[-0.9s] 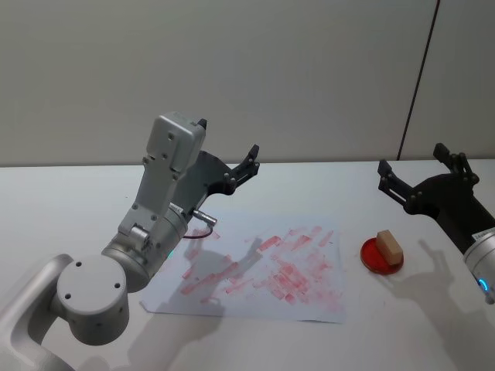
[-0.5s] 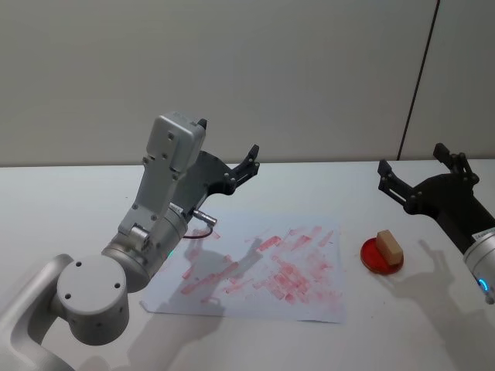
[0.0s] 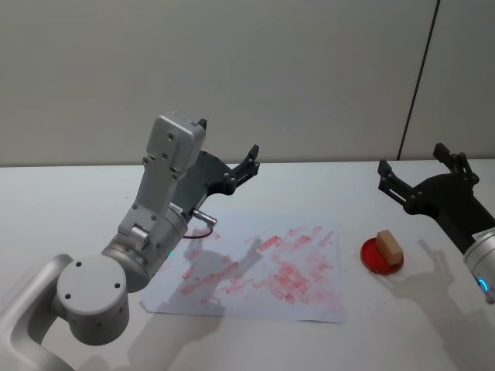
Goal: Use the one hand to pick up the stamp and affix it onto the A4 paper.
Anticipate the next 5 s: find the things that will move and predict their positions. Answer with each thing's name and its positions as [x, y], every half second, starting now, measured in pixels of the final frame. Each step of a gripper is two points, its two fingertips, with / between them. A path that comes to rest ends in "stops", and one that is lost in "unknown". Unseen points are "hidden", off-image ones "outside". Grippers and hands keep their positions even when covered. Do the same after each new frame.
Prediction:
wooden stamp: [390, 247] [390, 247] [390, 247] [390, 247] [390, 247] [390, 247] [390, 247] [387, 249] [384, 240] [370, 216] [320, 220]
robot's right gripper: [385, 173]/[436, 158] [385, 173]/[436, 158] [394, 187]/[444, 172] [398, 227]/[445, 214] [381, 246]/[426, 232] [368, 257]/[411, 243] [368, 258]/[400, 247] [377, 256]/[389, 251] [377, 251]/[387, 247] [361, 221]/[371, 216] [312, 225]/[321, 220]

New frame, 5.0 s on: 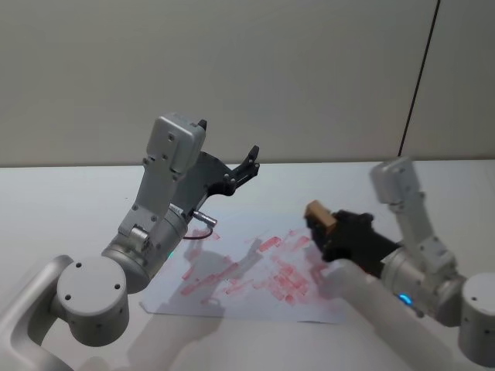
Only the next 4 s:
wooden stamp: [320, 220] [290, 246] [290, 247] [291, 248] [332, 240] [373, 233] [390, 236] [385, 245] [385, 247]
robot's right gripper: [312, 225]/[321, 220] [283, 254]/[291, 247] [280, 266]/[288, 260] [284, 254]/[292, 248] [333, 215]/[342, 210] [375, 231]/[384, 227] [382, 243]/[392, 239] [375, 248]/[392, 240] [365, 254]/[400, 237]

